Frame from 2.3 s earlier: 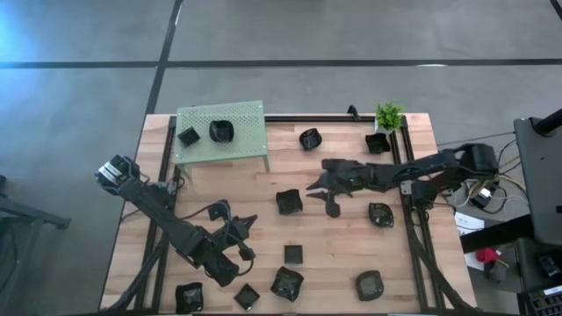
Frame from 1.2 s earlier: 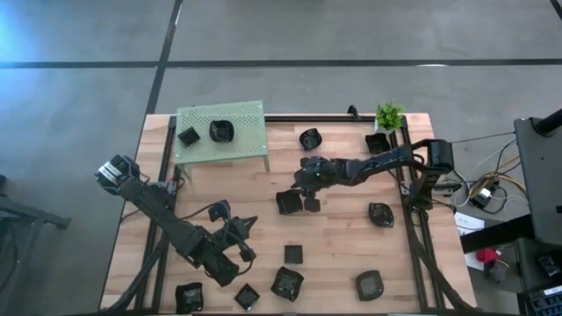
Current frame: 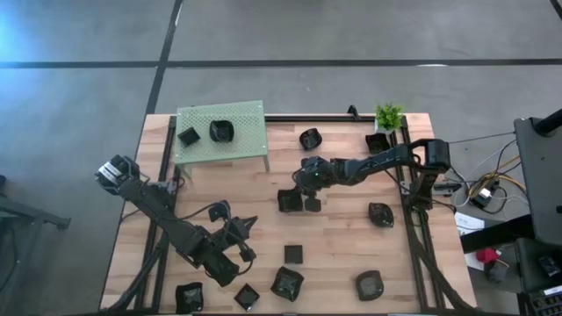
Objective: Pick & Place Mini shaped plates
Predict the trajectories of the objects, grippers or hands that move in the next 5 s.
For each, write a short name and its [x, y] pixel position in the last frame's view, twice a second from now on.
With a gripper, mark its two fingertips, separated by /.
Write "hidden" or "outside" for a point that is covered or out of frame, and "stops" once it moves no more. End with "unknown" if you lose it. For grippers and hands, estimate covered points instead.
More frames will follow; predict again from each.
wavy square black mini plate: [290, 200] [290, 199] [291, 197] [291, 196] [290, 196] [289, 195] [288, 194] [287, 193] [284, 190] [282, 187] [258, 144]
robot's left gripper: [257, 217]/[257, 217] [257, 216]/[257, 216] [260, 208]/[262, 211] [270, 193]/[274, 197] [275, 188]/[278, 192] [276, 186]/[279, 190] [277, 186]/[278, 187] [278, 185]/[278, 185] [279, 185]/[279, 185] [273, 174]/[273, 174] [247, 134]/[247, 134]
robot's right gripper: [293, 191]/[293, 190] [295, 185]/[295, 185] [298, 182]/[298, 182] [297, 183]/[297, 183] [296, 182]/[296, 182] [295, 182]/[295, 181] [295, 182]/[295, 181] [294, 184]/[295, 182] [294, 191]/[294, 182] [310, 186]/[310, 176] [319, 182]/[320, 173]

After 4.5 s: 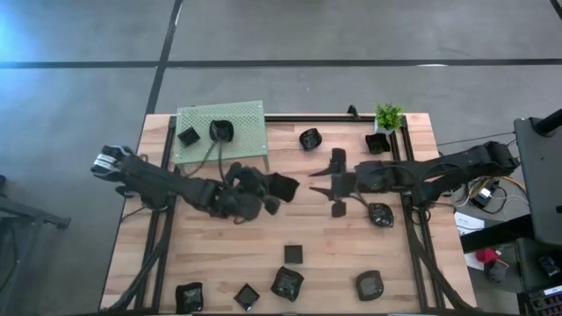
wavy square black mini plate: [282, 187] [258, 144] [254, 132] [253, 132] stops
robot's left gripper: [273, 174]/[273, 174] [247, 134]/[247, 134] [242, 123]/[242, 123] [241, 123]/[241, 123] [240, 122]/[240, 122] [239, 120]/[239, 120] [239, 120]/[239, 120] [239, 121]/[239, 121] [237, 121]/[241, 121] [240, 121]/[243, 123] [250, 163]/[252, 166]
robot's right gripper: [310, 186]/[310, 176] [319, 182]/[320, 173] stops

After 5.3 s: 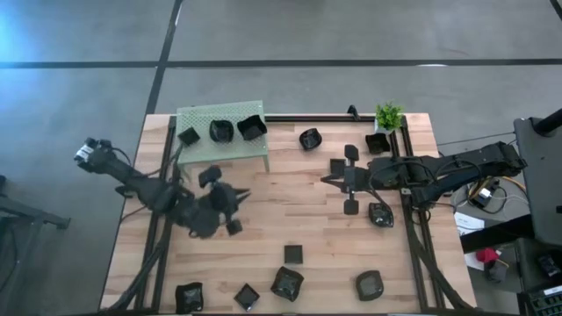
small square black mini plate: [247, 297] [247, 297] [247, 297] [247, 297] [247, 297] [247, 297] [247, 297] [247, 297] [248, 298] [250, 295] [251, 281]
robot's left gripper: [250, 190]/[251, 192] [251, 234]/[252, 236] [253, 258]/[252, 260] [250, 280]/[249, 282] [251, 285]/[250, 287] [250, 285]/[249, 287] [248, 285]/[247, 287] [247, 286]/[246, 288] [246, 288]/[246, 288] [247, 288]/[247, 288] [246, 276]/[246, 276]
robot's right gripper: [321, 180]/[321, 180] [322, 181]/[322, 181] [322, 181]/[322, 181] [324, 200]/[324, 200] stops

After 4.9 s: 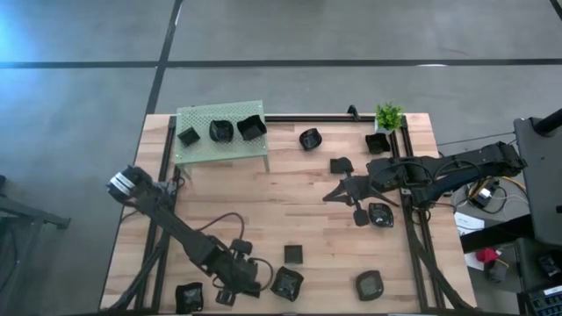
small square black mini plate: [251, 287] [251, 257] [247, 224] [228, 176] [214, 148] [195, 130] [186, 134] stops
robot's left gripper: [246, 279]/[246, 280] [244, 258]/[244, 258] [237, 220]/[237, 220] [218, 175]/[218, 175] [205, 153]/[205, 153] [187, 137]/[187, 137] [181, 141]/[181, 141] stops

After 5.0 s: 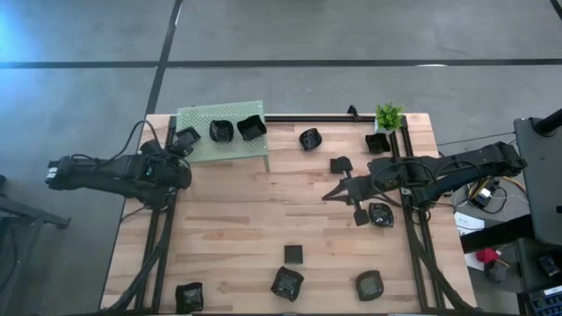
robot's left gripper: [183, 143]/[184, 143] [182, 142]/[184, 142] [210, 146]/[210, 146] [236, 189]/[236, 189] [248, 219]/[248, 219] [253, 229]/[253, 229] stops
robot's right gripper: [323, 199]/[323, 199] [322, 199]/[322, 199] [322, 199]/[322, 199] [321, 203]/[321, 203] [315, 211]/[315, 211] [315, 205]/[315, 205] [318, 164]/[318, 164] [322, 149]/[322, 149] [319, 145]/[322, 142] [316, 140]/[322, 138] [317, 140]/[323, 137]

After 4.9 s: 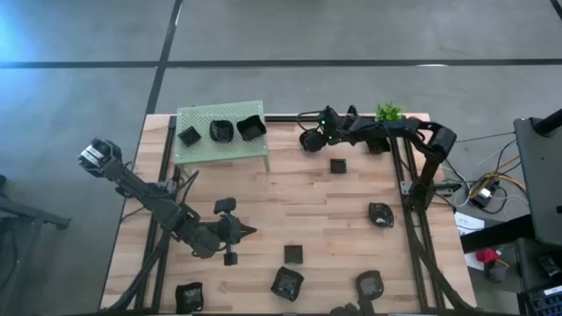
leaf-shaped black mini plate: [310, 139] [311, 139] [311, 141] [311, 143] [307, 138] [303, 137] [300, 134] [298, 133] [295, 139] [292, 143] [292, 145]
robot's left gripper: [256, 231]/[256, 231] [256, 231]/[256, 231] [256, 231]/[256, 231] [256, 232]/[256, 232] [256, 231]/[256, 231] [257, 227]/[257, 227] [256, 201]/[256, 201] [255, 188]/[255, 188] [256, 174]/[259, 179] [273, 163]/[276, 167] [274, 149]/[278, 153]
robot's right gripper: [317, 140]/[323, 137] [317, 141]/[323, 139] [315, 144]/[320, 142] [316, 141]/[316, 141] [313, 130]/[313, 130] [311, 129]/[311, 129] [308, 123]/[308, 123] [306, 124]/[306, 124] [302, 129]/[302, 129] [298, 133]/[298, 133] [298, 133]/[299, 133]

